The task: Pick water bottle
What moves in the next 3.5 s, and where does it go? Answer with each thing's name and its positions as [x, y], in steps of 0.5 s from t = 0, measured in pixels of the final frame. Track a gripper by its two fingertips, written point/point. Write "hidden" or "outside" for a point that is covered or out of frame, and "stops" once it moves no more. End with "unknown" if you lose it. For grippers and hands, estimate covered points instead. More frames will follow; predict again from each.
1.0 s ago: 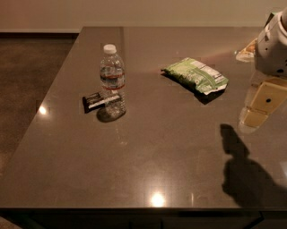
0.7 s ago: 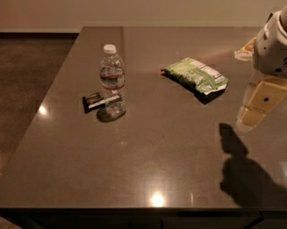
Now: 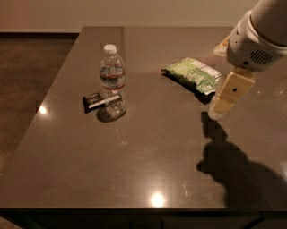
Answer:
clear plastic water bottle: [113, 82] [113, 82] [113, 82] [113, 82] [113, 82] [113, 82] [111, 82] [110, 72]
robot gripper: [213, 116]/[215, 52] [186, 112]/[191, 54] [161, 108]/[167, 54] [140, 104]/[146, 53] [124, 101]/[130, 53] [111, 95]/[117, 55] [104, 85]/[109, 62] [102, 74]/[106, 54]

